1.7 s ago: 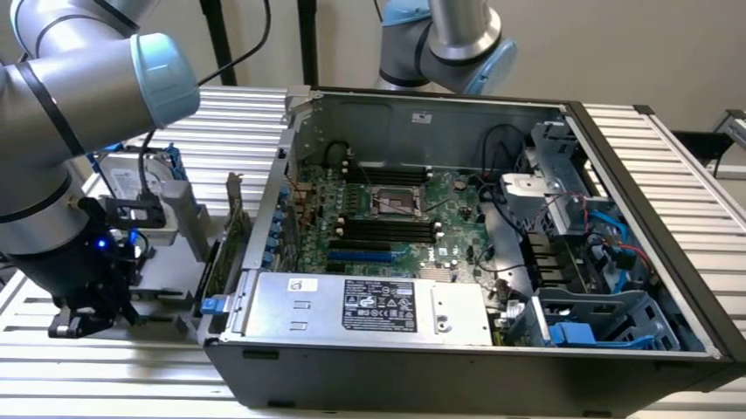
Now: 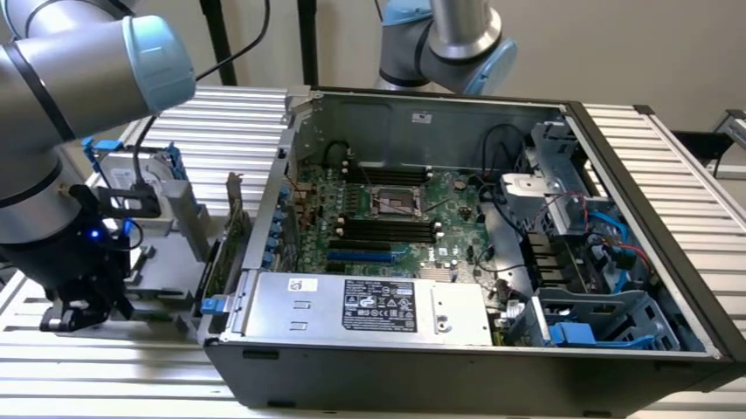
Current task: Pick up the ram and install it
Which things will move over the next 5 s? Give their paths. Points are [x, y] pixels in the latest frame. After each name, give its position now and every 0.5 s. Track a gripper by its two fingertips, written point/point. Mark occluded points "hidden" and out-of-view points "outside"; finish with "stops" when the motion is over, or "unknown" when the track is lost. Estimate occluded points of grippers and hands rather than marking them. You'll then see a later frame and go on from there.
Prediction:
green RAM stick: [115, 312] [107, 303] [99, 293] [92, 282] [95, 270] [97, 258] [105, 247] [120, 234] [135, 220] [154, 208] [176, 197]
gripper: [122, 314]/[121, 317] [116, 306]/[114, 309] [107, 296]/[106, 298] [100, 285]/[98, 288] [97, 273]/[95, 276] [100, 260]/[98, 263] [112, 246]/[111, 249] [129, 232]/[127, 235] [146, 217]/[145, 220] [167, 204]/[165, 207] [190, 194]/[189, 197]

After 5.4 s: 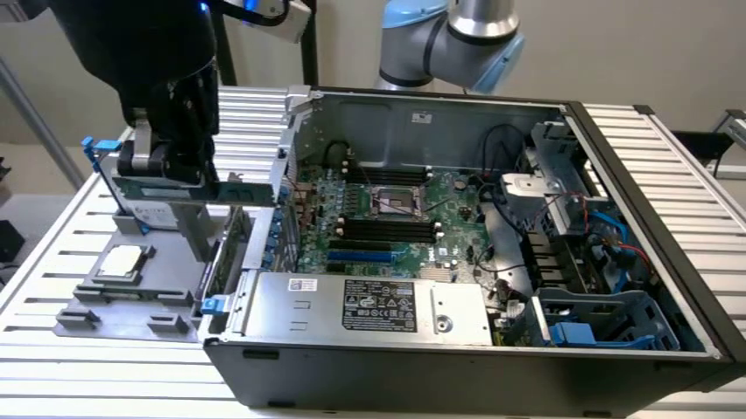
green RAM stick: [195, 191] [223, 189] [250, 188] [276, 187] [303, 185] [326, 180] [347, 174] [366, 168] [376, 163] [387, 158] [397, 153]
gripper: [210, 188]/[209, 191] [237, 185]/[236, 188] [263, 184]/[263, 188] [289, 184]/[289, 188] [315, 182]/[315, 185] [339, 177]/[339, 180] [359, 171]/[359, 174] [376, 165]/[376, 168] [390, 159]/[390, 161] [402, 153]/[402, 155] [410, 145]/[411, 147]

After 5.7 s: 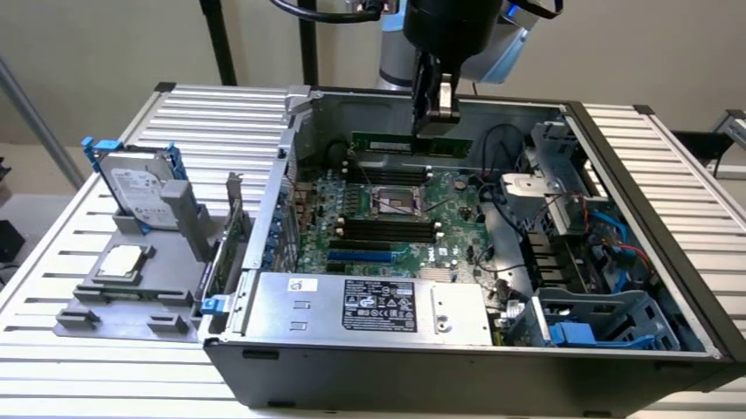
green RAM stick: [411, 145] [411, 145] [411, 145] [411, 147] [409, 151] [408, 156] [406, 160] [404, 165] [403, 171] [402, 177] [400, 183]
gripper: [418, 142]/[419, 145] [418, 142]/[419, 145] [418, 142]/[419, 145] [418, 144]/[418, 147] [416, 149]/[417, 151] [414, 153]/[415, 155] [413, 158]/[413, 160] [411, 164]/[412, 166] [409, 170]/[409, 172] [407, 175]/[407, 177] [406, 181]/[407, 183]

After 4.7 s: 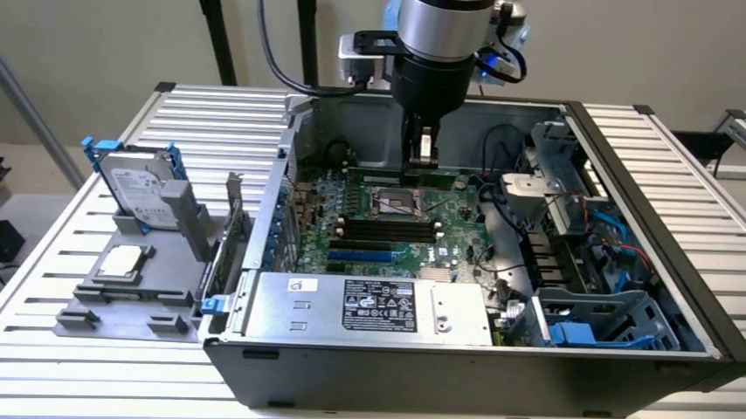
green RAM stick: [401, 179] [400, 185] [398, 191] [397, 196] [396, 201] [395, 205] [394, 210] [393, 214] [392, 217] stops
gripper: [407, 178]/[407, 180] [406, 183]/[406, 185] [406, 189]/[406, 191] [405, 194]/[405, 196] [405, 199]/[405, 201] [404, 204]/[404, 206] [402, 208]/[402, 210] [401, 213]/[401, 215] [400, 217]/[400, 219] stops

